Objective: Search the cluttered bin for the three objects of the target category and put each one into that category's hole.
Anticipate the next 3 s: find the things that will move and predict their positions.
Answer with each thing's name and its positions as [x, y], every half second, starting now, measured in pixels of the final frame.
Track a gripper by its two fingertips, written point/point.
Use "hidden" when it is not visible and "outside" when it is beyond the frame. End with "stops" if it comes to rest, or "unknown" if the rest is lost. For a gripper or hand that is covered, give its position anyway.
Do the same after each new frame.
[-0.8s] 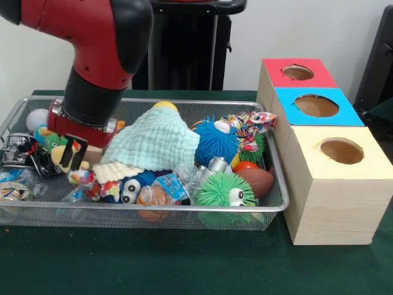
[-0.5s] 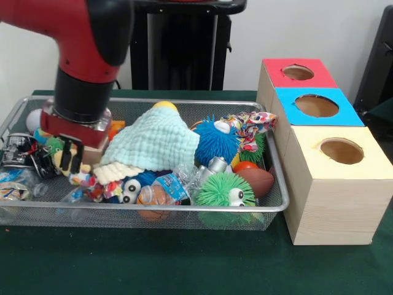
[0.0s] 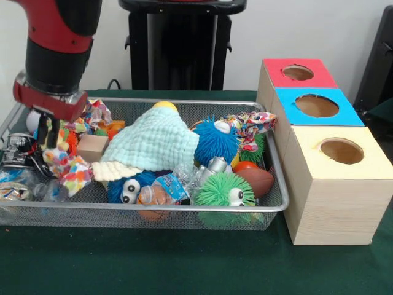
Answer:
yellow rubber duck: [54, 144] [91, 88] [109, 86] [137, 83] [170, 63] [205, 42] [230, 34]
polka-dot wrapping paper: [69, 169] [85, 172] stops
cream cloth: [115, 170] [120, 178] stops
crushed clear plastic bottle: [55, 197] [62, 191] [66, 192] stops
gripper: [41, 145]/[41, 145] [80, 90]/[80, 90] [95, 90]/[95, 90] [121, 90]/[121, 90] [159, 73]/[159, 73] [196, 47]/[196, 47] [219, 38]/[219, 38]

